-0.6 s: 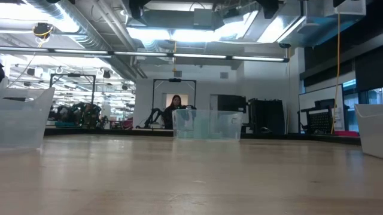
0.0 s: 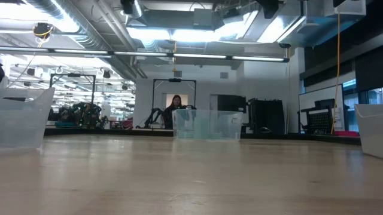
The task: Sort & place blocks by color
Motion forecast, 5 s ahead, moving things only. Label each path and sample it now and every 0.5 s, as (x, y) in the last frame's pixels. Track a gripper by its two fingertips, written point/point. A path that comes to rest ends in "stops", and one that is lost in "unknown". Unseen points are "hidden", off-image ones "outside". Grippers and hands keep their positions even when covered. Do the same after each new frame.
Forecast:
robot's left gripper: outside outside outside (107, 1)/(107, 1) (103, 17)/(103, 17) (93, 13)/(93, 13) stops
robot's right gripper: outside outside outside outside outside outside outside (316, 3)/(316, 3) (319, 28)/(319, 28) (328, 35)/(326, 36) (328, 35)/(326, 36)

